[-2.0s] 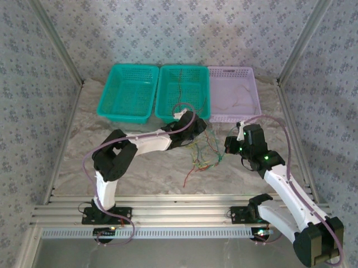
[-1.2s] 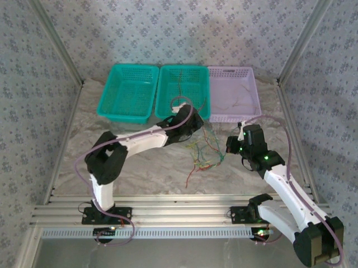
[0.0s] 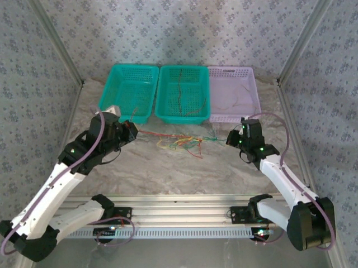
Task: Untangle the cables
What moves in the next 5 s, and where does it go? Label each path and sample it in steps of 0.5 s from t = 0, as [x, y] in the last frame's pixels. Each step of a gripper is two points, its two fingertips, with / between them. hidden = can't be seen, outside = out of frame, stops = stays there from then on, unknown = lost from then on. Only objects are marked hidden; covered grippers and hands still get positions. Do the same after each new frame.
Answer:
long red cable: [168, 135] [158, 140] [151, 141] [143, 142] [138, 145] [137, 150] [136, 154] [135, 156] [136, 152] [140, 136] [138, 126]
short red cable: [191, 146] [189, 144] [184, 147] [178, 150] [172, 155] [166, 161] [159, 168] [156, 170] [158, 166] [166, 150] [167, 140]
yellow cable: [177, 142] [180, 151] [174, 152] [167, 154] [160, 158] [153, 166] [146, 175] [141, 177] [141, 171] [148, 147] [149, 133]
yellow cable: [183, 142] [187, 151] [192, 151] [196, 152] [194, 155] [183, 163] [171, 171] [166, 174] [168, 172] [179, 162] [184, 157]
green cable: [200, 141] [206, 143] [210, 145] [214, 147] [211, 151] [196, 160] [182, 169] [176, 172] [179, 171] [199, 164] [211, 159]
robot's left gripper: [134, 127]/[134, 127] [119, 133]/[119, 133] [110, 136]/[110, 136] [95, 132]/[95, 132] [94, 132]/[94, 132] [106, 130]/[106, 130] [114, 126]/[114, 126] [115, 120]/[115, 120] [114, 117]/[114, 117] [107, 113]/[107, 113] [96, 107]/[96, 107]
robot's right gripper: [231, 135]/[232, 135] [240, 139]/[240, 139] [247, 141]/[247, 141] [255, 142]/[255, 142] [249, 141]/[251, 142] [223, 132]/[233, 136] [171, 163]/[181, 157] [164, 175]/[172, 167] [168, 177]/[172, 173] [182, 162]/[182, 162] [195, 148]/[195, 148]

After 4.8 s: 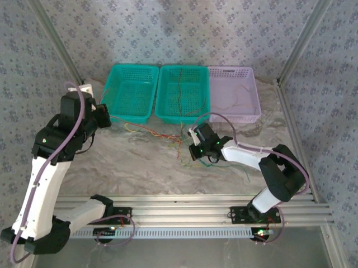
long red cable: [142, 127] [131, 124] [108, 130] [117, 133] [127, 136] [152, 125] [158, 120] [159, 119] [163, 117] [166, 120] [164, 123]
short red cable: [171, 140] [162, 139] [139, 157] [128, 161] [117, 165] [139, 157] [147, 154] [152, 151] [170, 135] [193, 145] [197, 148]
yellow cable: [152, 133] [145, 132] [103, 159] [106, 168] [109, 176] [145, 164] [155, 159] [159, 158] [185, 138] [205, 127] [219, 126]
green cable: [210, 160] [211, 158] [215, 156] [214, 155] stops
robot's left gripper: [101, 109]/[101, 109] [88, 106]/[88, 106] [77, 106]/[77, 106] [86, 109]/[86, 109] [114, 104]/[114, 104] [143, 94]/[143, 94] [145, 90]/[145, 90] [144, 91]/[144, 91] [130, 102]/[130, 102] [128, 115]/[128, 115] [122, 122]/[122, 122]
robot's right gripper: [192, 150]/[192, 150] [195, 148]/[195, 148] [202, 147]/[202, 147] [193, 143]/[198, 141] [177, 140]/[185, 135] [166, 158]/[173, 150] [170, 159]/[178, 152] [173, 155]/[174, 154] [205, 130]/[205, 130] [220, 127]/[220, 127] [230, 125]/[230, 125]

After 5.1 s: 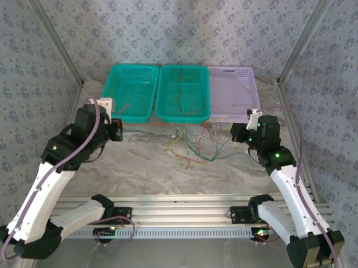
long red cable: [164, 123] [157, 124] [150, 128] [141, 126] [172, 89] [180, 83] [185, 83] [189, 84] [192, 85] [190, 86] [192, 74]
yellow cable: [221, 126] [230, 123] [242, 119] [251, 117] [246, 120] [244, 127] [241, 129] [238, 132] [236, 133] stops
robot's left gripper: [118, 122]/[118, 122] [107, 122]/[107, 122] [100, 125]/[100, 125] [105, 104]/[105, 104] [133, 62]/[133, 62] [157, 50]/[157, 50] [170, 56]/[170, 56] [171, 54]/[171, 54] [173, 44]/[173, 44] [171, 47]/[171, 47] [174, 41]/[174, 41]
robot's right gripper: [233, 125]/[233, 125] [245, 124]/[245, 124] [258, 124]/[258, 124] [257, 128]/[257, 128] [254, 131]/[254, 131] [251, 137]/[251, 137] [247, 141]/[247, 141] [245, 142]/[245, 142] stops

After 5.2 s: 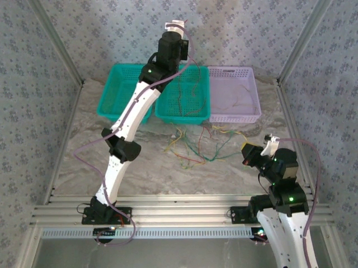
long red cable: [195, 66] [192, 80] [192, 92] [190, 96] [185, 96] stops
yellow cable: [234, 133] [232, 134] [231, 134] [230, 134] [231, 133] [234, 122] [238, 110] [240, 98] [238, 92] [234, 93] [228, 94]
robot's left gripper: [175, 37]/[175, 37] [175, 45]/[175, 45] [182, 78]/[182, 78] [181, 96]/[181, 96] [176, 102]/[185, 104] [174, 90]/[188, 93] [155, 76]/[177, 77] [133, 115]/[155, 115] [122, 138]/[143, 137] [122, 148]/[143, 145] [126, 151]/[147, 148]
robot's right gripper: [243, 143]/[243, 143] [241, 144]/[241, 144] [240, 144]/[240, 144] [240, 144]/[240, 144] [241, 142]/[241, 142] [244, 138]/[244, 138] [241, 121]/[241, 121] [249, 94]/[249, 94] [244, 83]/[244, 83] [238, 91]/[238, 91] [236, 87]/[242, 90]

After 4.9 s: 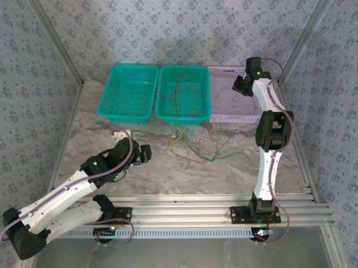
short red cable: [197, 148] [197, 148] [197, 148] [197, 148] [197, 147] [197, 147] [198, 145] [198, 144] [198, 145] [198, 144] [197, 139]
robot's left gripper: [125, 151]/[146, 148] [132, 152]/[153, 150] [146, 154]/[166, 152] [148, 155]/[168, 153] [147, 156]/[167, 154] stops
robot's right gripper: [236, 88]/[240, 91] [221, 78]/[231, 82] [199, 142]/[209, 142] [196, 158]/[205, 157] [196, 157]/[203, 156] [196, 155]/[203, 154] [198, 155]/[203, 154] [201, 152]/[201, 152] [200, 145]/[207, 144] [196, 152]/[207, 150] [201, 155]/[202, 155]

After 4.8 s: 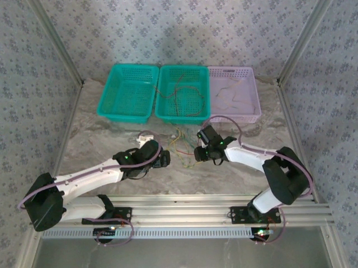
short red cable: [197, 144] [197, 132] [194, 113] [185, 96] [181, 96] [180, 97] [179, 98] [179, 98] [181, 96] [182, 94] [183, 94]
robot's left gripper: [145, 157]/[165, 155] [145, 157]/[165, 155] [142, 155]/[163, 154] [140, 155]/[160, 152] [138, 159]/[158, 156] [140, 159]/[159, 157] [139, 159]/[159, 157] [138, 160]/[158, 157] [138, 160]/[158, 158] [148, 159]/[168, 157] [160, 151]/[180, 151]
robot's right gripper: [198, 155]/[205, 153] [199, 148]/[199, 148] [200, 124]/[200, 124] [179, 98]/[179, 98] [181, 104]/[182, 104] [183, 95]/[188, 96] [171, 101]/[175, 101] [178, 106]/[182, 107] [173, 88]/[181, 89] [192, 116]/[202, 116] [195, 162]/[205, 159]

